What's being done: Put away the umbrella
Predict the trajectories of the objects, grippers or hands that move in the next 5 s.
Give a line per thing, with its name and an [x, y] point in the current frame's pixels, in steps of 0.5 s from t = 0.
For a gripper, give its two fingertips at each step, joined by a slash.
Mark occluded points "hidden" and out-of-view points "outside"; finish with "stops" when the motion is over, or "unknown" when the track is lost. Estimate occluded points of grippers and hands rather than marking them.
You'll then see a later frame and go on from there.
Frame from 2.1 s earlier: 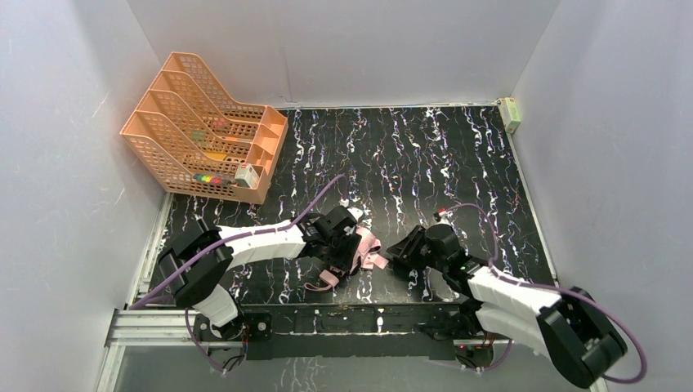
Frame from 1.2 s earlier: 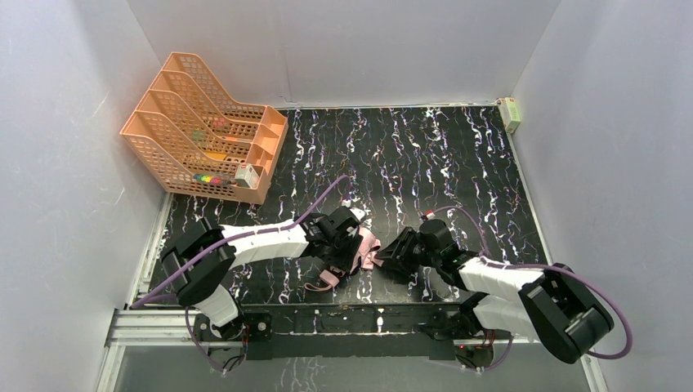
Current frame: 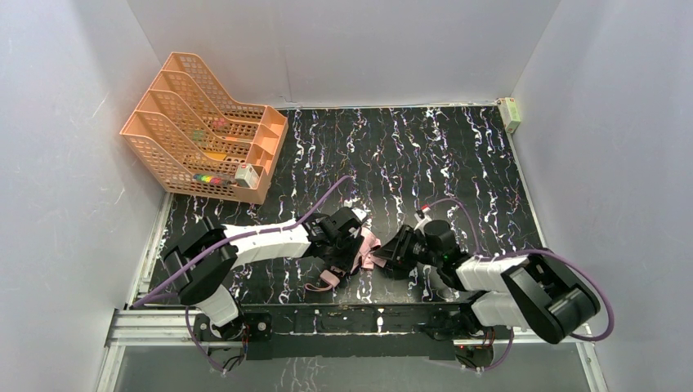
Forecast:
pink folded umbrella: [353, 254] [355, 254] [358, 254] [364, 253] [366, 252] [367, 252] [370, 252] stops
robot's left gripper: [341, 264]/[351, 269] [343, 264]/[352, 269] [344, 263]/[354, 268] [351, 263]/[361, 267] [353, 262]/[363, 267] [356, 264]/[366, 269] stops
robot's right gripper: [375, 253]/[382, 257] [378, 257]/[382, 260] [388, 257]/[388, 257] [396, 264]/[396, 264] [389, 254]/[389, 254] [382, 244]/[382, 244] [381, 239]/[381, 239] [380, 236]/[380, 236] [378, 237]/[378, 237] stops

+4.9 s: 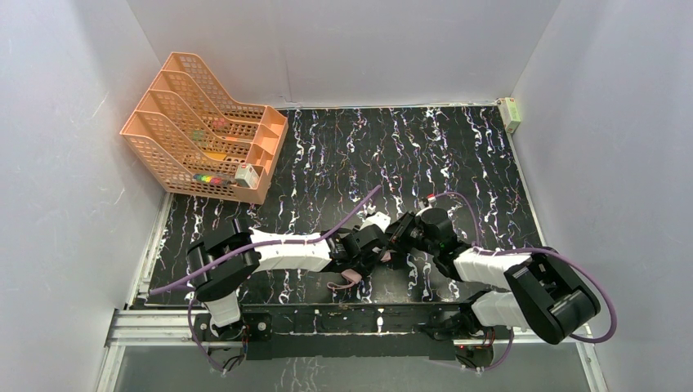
pink folded umbrella: [372, 253] [372, 253] [374, 254] [379, 259] [378, 269] [371, 274] [370, 274] [370, 274] [371, 273] [369, 258] [359, 225]
robot's left gripper: [360, 263]/[369, 269] [361, 263]/[370, 269] [363, 264]/[372, 270] [370, 266]/[378, 273] [367, 273]/[373, 283] [351, 262]/[361, 286] [329, 256]/[340, 263] [323, 285]/[323, 285] [339, 284]/[339, 284] [337, 261]/[337, 261] [308, 221]/[330, 224]
robot's right gripper: [373, 234]/[375, 236] [372, 234]/[375, 237] [376, 229]/[378, 232] [391, 227]/[393, 230] [416, 231]/[421, 234] [417, 243]/[428, 247] [418, 250]/[427, 253] [413, 262]/[413, 262] [402, 276]/[402, 276] [398, 251]/[398, 251] [392, 203]/[408, 203]

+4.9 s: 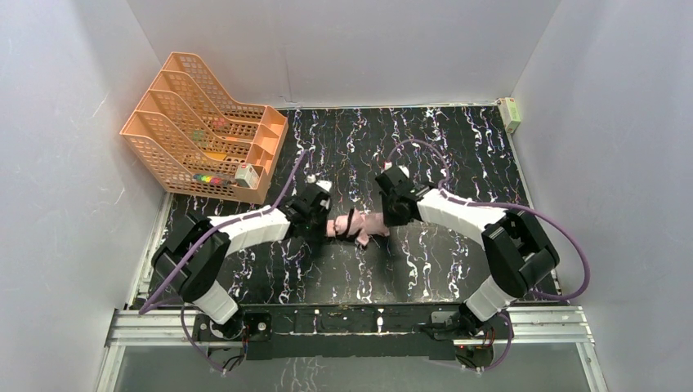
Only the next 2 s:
robot's left gripper: [325, 236]/[328, 237] [298, 215]/[326, 215] [276, 217]/[306, 211] [245, 217]/[277, 211] unknown
robot's right gripper: [387, 224]/[390, 224] [395, 193]/[417, 191] [422, 194]/[454, 190] [425, 197]/[458, 195] unknown

